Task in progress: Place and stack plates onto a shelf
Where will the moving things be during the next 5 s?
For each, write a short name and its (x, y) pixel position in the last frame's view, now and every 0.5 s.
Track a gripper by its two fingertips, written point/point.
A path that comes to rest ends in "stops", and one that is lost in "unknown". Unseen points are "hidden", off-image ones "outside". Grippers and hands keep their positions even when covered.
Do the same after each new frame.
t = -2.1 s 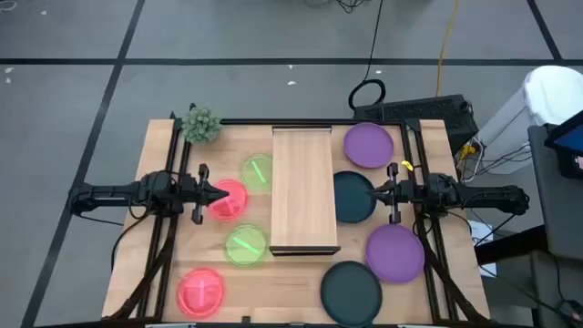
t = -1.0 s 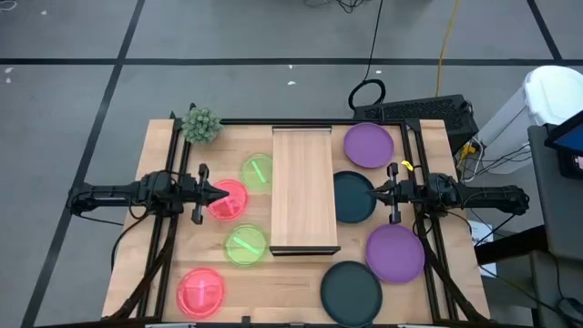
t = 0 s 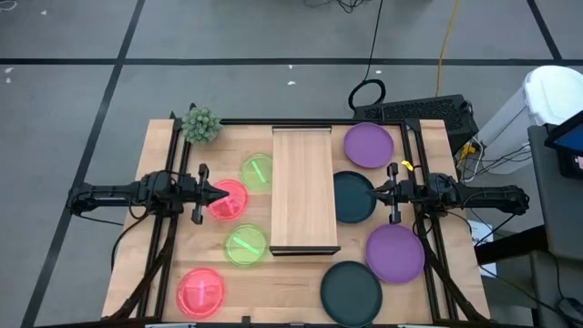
robot's left gripper: (229, 195)/(229, 195) (229, 195)/(229, 195) (229, 195)/(229, 195) (229, 195)/(229, 195) (229, 195)/(229, 195) (229, 195)/(229, 195) (229, 195)/(229, 195) (229, 195)/(229, 195) (227, 189)/(227, 189) (222, 179)/(222, 179) (223, 170)/(223, 170)
robot's right gripper: (365, 194)/(365, 194) (365, 194)/(365, 194) (366, 192)/(366, 192) (369, 184)/(369, 184) (369, 174)/(369, 174) (370, 163)/(370, 163) (368, 159)/(368, 159) (359, 172)/(359, 172) (359, 175)/(359, 175) stops

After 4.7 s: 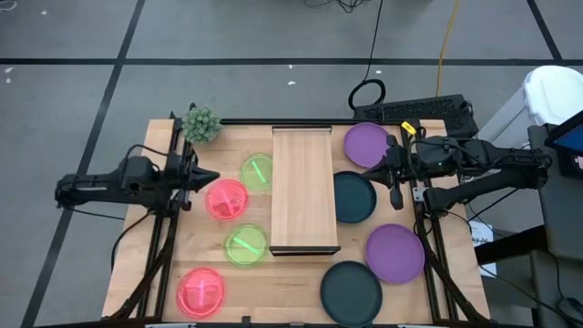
robot's left gripper: (221, 175)/(221, 176) (225, 165)/(225, 166) (237, 178)/(237, 178) (248, 187)/(248, 187) (250, 187)/(250, 187) (252, 182)/(252, 182) (252, 181)/(252, 181) (252, 180)/(252, 180) (252, 180)/(252, 180) (252, 177)/(252, 177) (252, 174)/(252, 174)
robot's right gripper: (360, 176)/(360, 176) (361, 177)/(361, 177) (361, 177)/(361, 177) (358, 170)/(358, 170) (361, 159)/(361, 159) (366, 157)/(367, 157) (367, 155)/(374, 152) (366, 156)/(373, 150) (373, 172)/(379, 165) (369, 168)/(371, 159) (373, 172)/(373, 162)

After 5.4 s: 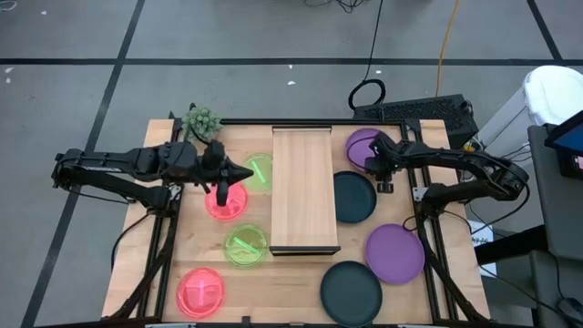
purple plate: (370, 149) (371, 144) (371, 147) (367, 146) (371, 136) (371, 130) (348, 139) (324, 148) (306, 154) (303, 151) (301, 148)
robot's right gripper: (373, 174)/(373, 168) (369, 166)/(369, 165) (368, 165)/(368, 165) (366, 166)/(366, 166) (369, 158)/(369, 158) (374, 154)/(374, 154) (354, 165)/(354, 165) (335, 178)/(335, 178) (320, 182)/(320, 182) (315, 177)/(315, 177) (314, 171)/(314, 171)

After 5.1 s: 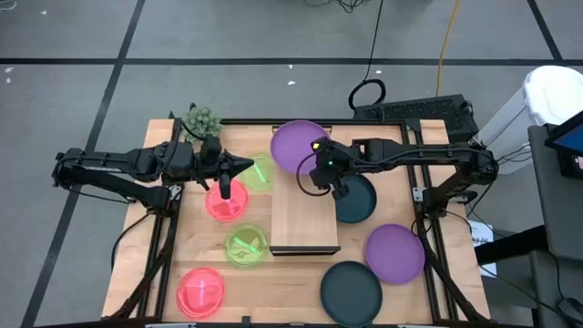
robot's left gripper: (254, 161)/(254, 161) (254, 160)/(254, 160) (254, 159)/(254, 159) (254, 159)/(254, 159) (253, 159)/(254, 159) (253, 159)/(254, 159) (253, 161)/(253, 161) (252, 164)/(252, 164) (247, 178)/(247, 178) (232, 195)/(232, 195) (222, 219)/(222, 221)
robot's right gripper: (313, 171)/(313, 171) (315, 176)/(315, 175) (315, 176)/(315, 175) (314, 178)/(313, 174) (309, 184)/(308, 181) (308, 183)/(307, 180) (311, 182)/(310, 175) (318, 185)/(319, 177) (321, 196)/(324, 190) (325, 211)/(327, 207) (326, 215)/(328, 210)

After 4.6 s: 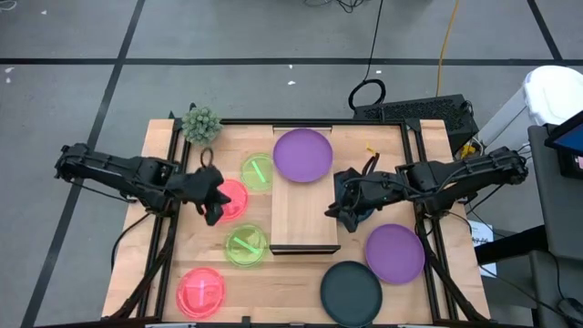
translucent pink plate: (226, 199) (226, 199) (226, 199) (226, 199) (226, 199) (227, 199) (233, 201) (240, 202) (245, 198) (257, 198) (277, 191)
robot's left gripper: (231, 201)/(231, 201) (221, 219)/(220, 223) (222, 220)/(221, 228) (221, 216)/(221, 224) (222, 215)/(222, 222) (223, 219)/(223, 219) (228, 219)/(228, 219) (232, 220)/(232, 220) (230, 217)/(230, 217) (237, 215)/(237, 215) (257, 205)/(257, 205)
robot's right gripper: (325, 213)/(328, 208) (326, 214)/(328, 210) (326, 214)/(329, 209) (326, 212)/(328, 207) (326, 212)/(328, 208) (326, 212)/(328, 207) (326, 212)/(328, 207) (326, 212)/(328, 207) (327, 212)/(329, 207) (328, 210)/(331, 205) (337, 205)/(338, 202)

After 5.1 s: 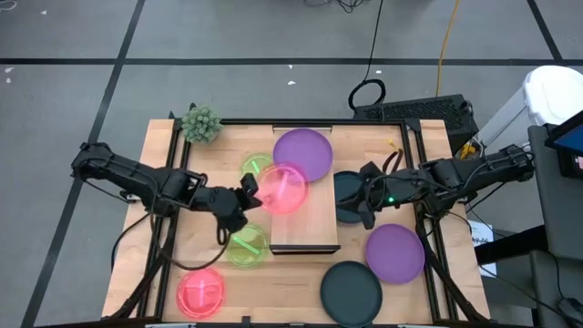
translucent pink plate: (281, 189) (301, 204) (302, 210) (305, 212) stops
robot's left gripper: (262, 204)/(262, 204) (279, 216)/(279, 216) (280, 223)/(280, 223) (284, 223)/(284, 223) (288, 222)/(286, 225) (290, 218)/(286, 223) (286, 217)/(282, 221) (288, 214)/(285, 218) (281, 209)/(279, 215) (277, 206)/(275, 212) (277, 204)/(276, 211)

